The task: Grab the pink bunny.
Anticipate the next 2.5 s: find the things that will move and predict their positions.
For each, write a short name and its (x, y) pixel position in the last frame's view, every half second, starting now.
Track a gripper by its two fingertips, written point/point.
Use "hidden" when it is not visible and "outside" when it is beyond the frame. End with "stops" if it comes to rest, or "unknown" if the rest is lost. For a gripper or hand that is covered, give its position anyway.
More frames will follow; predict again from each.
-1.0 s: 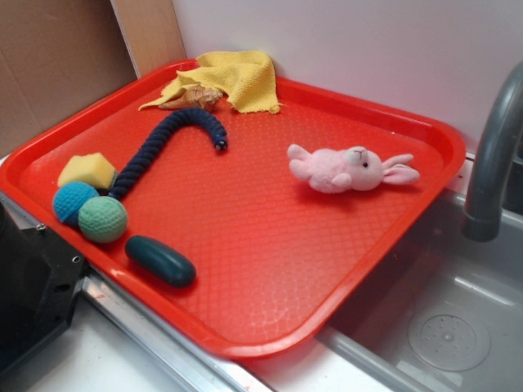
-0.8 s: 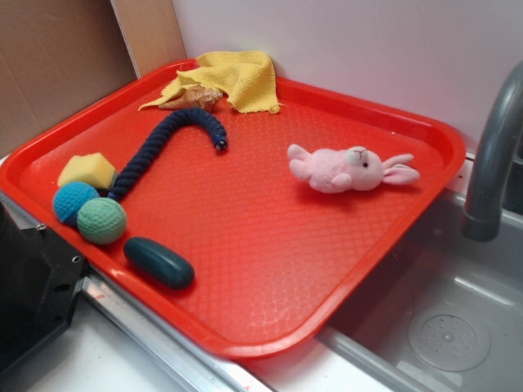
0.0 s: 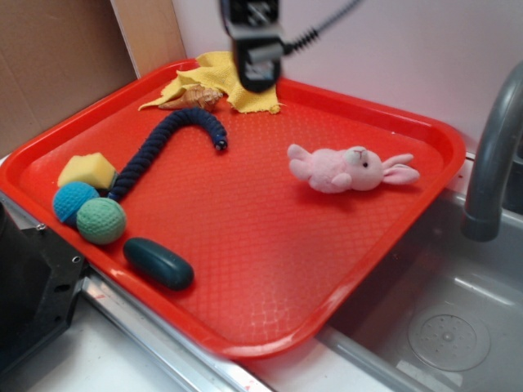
pink plush bunny: (348, 170) (353, 171) (362, 172) (361, 172) (322, 167) (174, 59)
robot's right gripper: (248, 43)/(263, 79) (330, 117)/(329, 161) (368, 171)/(363, 213) (380, 180)/(377, 215) (334, 168)/(333, 198) (189, 72)/(196, 95)

